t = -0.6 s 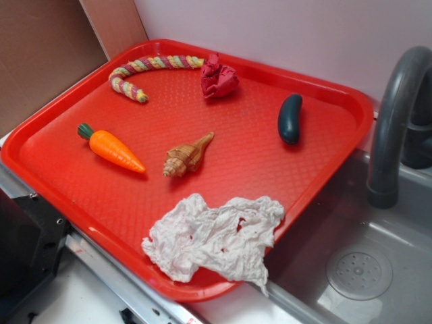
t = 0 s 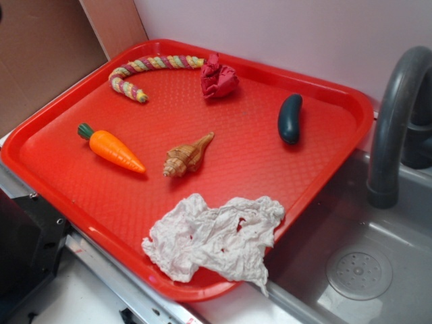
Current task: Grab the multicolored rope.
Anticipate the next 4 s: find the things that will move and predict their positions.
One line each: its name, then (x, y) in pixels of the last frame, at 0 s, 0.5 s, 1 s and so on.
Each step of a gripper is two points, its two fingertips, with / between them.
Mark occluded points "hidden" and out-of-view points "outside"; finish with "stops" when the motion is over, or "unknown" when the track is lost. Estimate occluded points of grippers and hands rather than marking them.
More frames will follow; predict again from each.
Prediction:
multicolored rope: (146, 67) (146, 67) (146, 67) (146, 67) (148, 65) (153, 60) (147, 65) (135, 47) (127, 36)
orange toy carrot: (111, 148) (111, 148) (111, 148) (111, 148) (111, 149) (110, 150) (104, 155) stops
robot's right gripper: outside (18, 18)/(62, 13) (75, 50)/(118, 40) (104, 69)/(145, 57) (109, 80)/(148, 68) (120, 82)/(149, 72) (121, 85)/(139, 83) (98, 52)/(115, 57) outside

